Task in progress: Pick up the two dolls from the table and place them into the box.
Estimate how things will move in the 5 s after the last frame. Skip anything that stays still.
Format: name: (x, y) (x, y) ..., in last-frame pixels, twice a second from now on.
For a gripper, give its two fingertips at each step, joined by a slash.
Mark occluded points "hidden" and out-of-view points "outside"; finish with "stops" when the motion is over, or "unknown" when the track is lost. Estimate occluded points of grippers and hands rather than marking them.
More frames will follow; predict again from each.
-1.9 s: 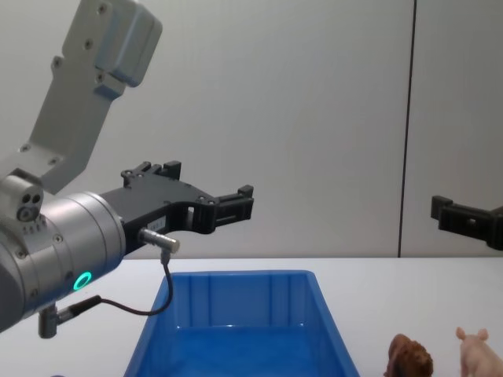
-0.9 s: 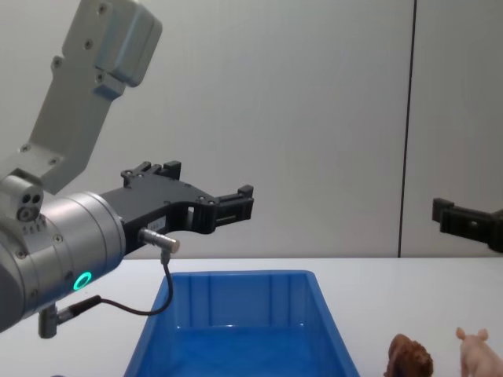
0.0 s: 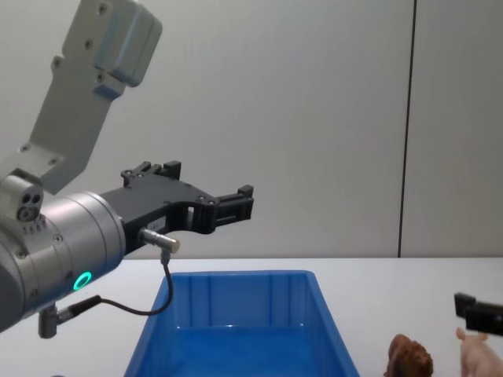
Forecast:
pink toy pig: (483, 361) (483, 361) (483, 361) (471, 339) (440, 284) (410, 229) (319, 296) (261, 342) (250, 356) (240, 370) (238, 373)
right gripper: (462, 305)/(501, 291) (460, 351)/(501, 337) (462, 366)/(501, 355) (454, 352)/(492, 343) (428, 294)/(464, 286) (403, 236)/(436, 229) (318, 238)/(358, 230) (283, 244)/(330, 235) (324, 259)/(380, 247) (364, 273)/(429, 260) (385, 328)/(454, 311)

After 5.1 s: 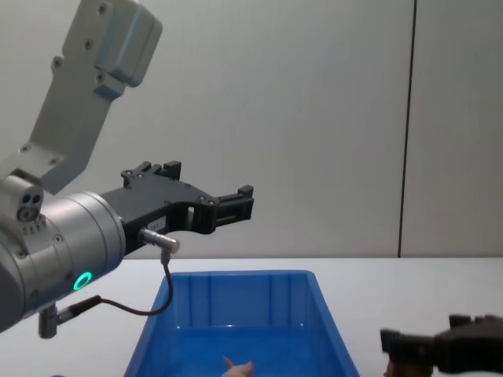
brown toy lion: (409, 363) (409, 363) (411, 344) (400, 280) (348, 230) (258, 328) (240, 361) stops
left gripper: (174, 168)/(247, 193) (174, 168)/(247, 193) (174, 168)/(247, 193) (174, 168)/(247, 193) (174, 168)/(247, 193) (174, 168)/(247, 193) (174, 168)/(247, 193) (171, 169)/(244, 194) (145, 180)/(220, 207) (73, 228)/(154, 257) (21, 293)/(106, 323)
right gripper: (388, 341)/(457, 324) (391, 375)/(446, 364) (398, 356)/(437, 346) (386, 290)/(422, 281) (336, 238)/(371, 230) (276, 243)/(327, 235) (291, 242)/(352, 231) (350, 254)/(413, 240) (378, 261)/(440, 246) (386, 262)/(448, 248) (388, 263)/(450, 248)

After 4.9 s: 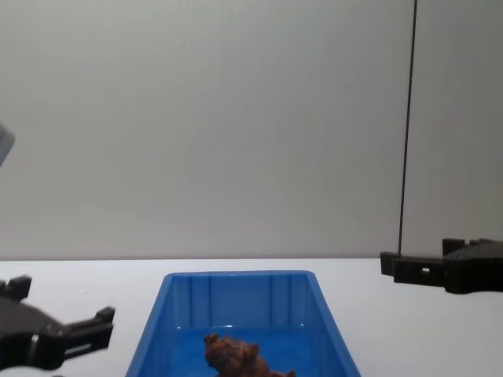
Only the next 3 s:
round blue toy: (57, 375) (57, 375) (57, 375) (59, 375) (74, 346) (125, 283) (186, 317)
left gripper: (22, 284)/(107, 317) (19, 326)/(103, 347) (16, 368)/(98, 375) outside (52, 341)/(96, 358) (104, 263)/(149, 281) (170, 230)/(216, 260)

